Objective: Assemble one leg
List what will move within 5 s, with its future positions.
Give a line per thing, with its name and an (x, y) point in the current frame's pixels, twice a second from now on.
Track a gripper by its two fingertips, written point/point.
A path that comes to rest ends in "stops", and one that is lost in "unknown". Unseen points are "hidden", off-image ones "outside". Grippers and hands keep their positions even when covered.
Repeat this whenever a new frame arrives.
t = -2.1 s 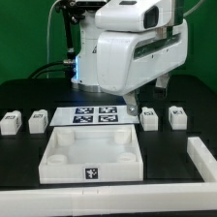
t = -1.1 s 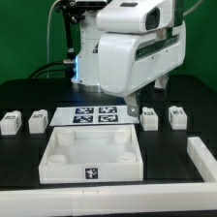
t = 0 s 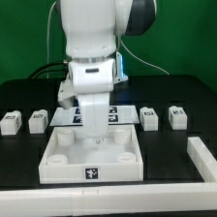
white square tabletop: (92, 153) (92, 155) (93, 158) (104, 161) (138, 164) (155, 165) stops
gripper: (98, 141)/(97, 125) (95, 142)/(95, 131) (95, 137)/(95, 136) (99, 138)/(99, 137) (141, 144)/(141, 143) (145, 145)/(145, 143) (146, 151)/(143, 139) (146, 154)/(142, 136) (147, 139)/(145, 122) (161, 107)/(175, 96) (158, 106)/(185, 98)

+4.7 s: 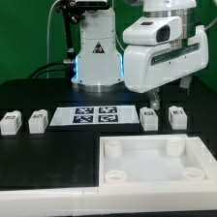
white table leg with tags: (178, 118) (178, 118) (178, 118) (178, 118) (178, 118) (178, 118) (179, 117) (181, 117) (179, 105) (178, 89) (181, 79)
gripper: (160, 107)/(180, 97) (164, 108)/(196, 103) (162, 108)/(194, 103) (167, 107)/(198, 102) (168, 110)/(198, 106) (167, 118)/(196, 114) (173, 117)/(190, 115) (175, 117)/(188, 115) (174, 112)/(187, 110) (169, 76)/(184, 72) (172, 79)/(189, 75)

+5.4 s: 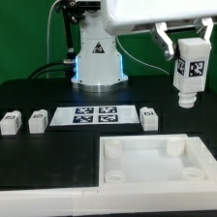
white table leg with tags: (191, 71) (184, 82) (191, 120) (195, 140) (196, 150) (195, 152) stops
gripper: (178, 61)/(197, 58) (172, 69)/(192, 67) (178, 113)/(198, 109) (183, 128)/(202, 125) (183, 141)/(202, 137) (182, 144)/(201, 140) (171, 147)/(212, 138) (170, 147)/(212, 138) (180, 142)/outside (176, 144)/outside (172, 151)/(212, 138)

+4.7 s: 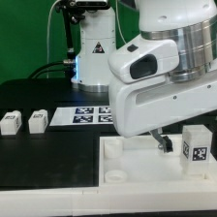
white table leg with tags: (196, 152) (194, 152) (192, 153) (192, 152) (194, 152) (195, 152) (196, 153) (195, 153) (192, 153) (195, 153) (195, 154)
gripper: (172, 149)/(215, 134) (177, 149)/(208, 140) (181, 147)/(203, 145) (185, 142)/(199, 149) (196, 140)/(206, 148) (181, 140)/outside (173, 148)/outside (177, 151)/(215, 146) (182, 148)/(202, 150) (189, 144)/(198, 153) (188, 142)/(207, 155)

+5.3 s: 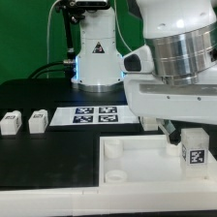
gripper: (179, 143)/outside (172, 151)/outside (185, 148)/(211, 146) (184, 147)/(202, 150) (193, 145)/(200, 153) (188, 142)/(208, 155) (180, 143)/outside (169, 153)/(215, 144) (181, 149)/(206, 148) (181, 148)/(200, 152) (188, 144)/(195, 153)

